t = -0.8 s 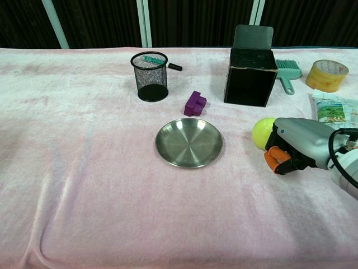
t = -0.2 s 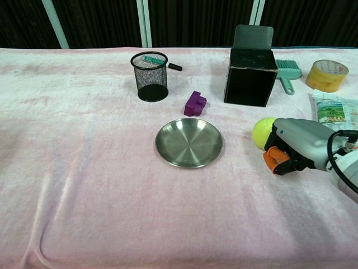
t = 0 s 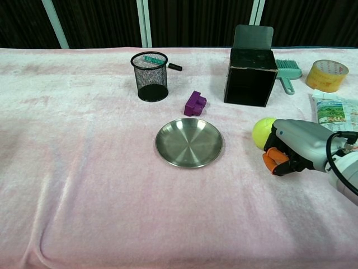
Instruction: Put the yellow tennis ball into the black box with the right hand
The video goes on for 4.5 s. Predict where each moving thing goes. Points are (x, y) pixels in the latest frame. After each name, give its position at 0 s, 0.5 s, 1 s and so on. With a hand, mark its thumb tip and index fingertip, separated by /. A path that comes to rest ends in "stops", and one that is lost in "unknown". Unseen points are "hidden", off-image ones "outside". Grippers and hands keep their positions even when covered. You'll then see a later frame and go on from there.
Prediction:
yellow tennis ball: (268, 133) (268, 133) (260, 119) (251, 106) (249, 96) (249, 88) (252, 85) stops
right robot hand: (265, 156)/(286, 160) (262, 161)/(282, 165) (251, 145)/(267, 147) (243, 132)/(257, 132) (242, 118)/(254, 117) (242, 108)/(253, 106) (244, 106)/(254, 104) (244, 108)/(254, 105) (248, 107)/(261, 105) (299, 109)/(296, 77)

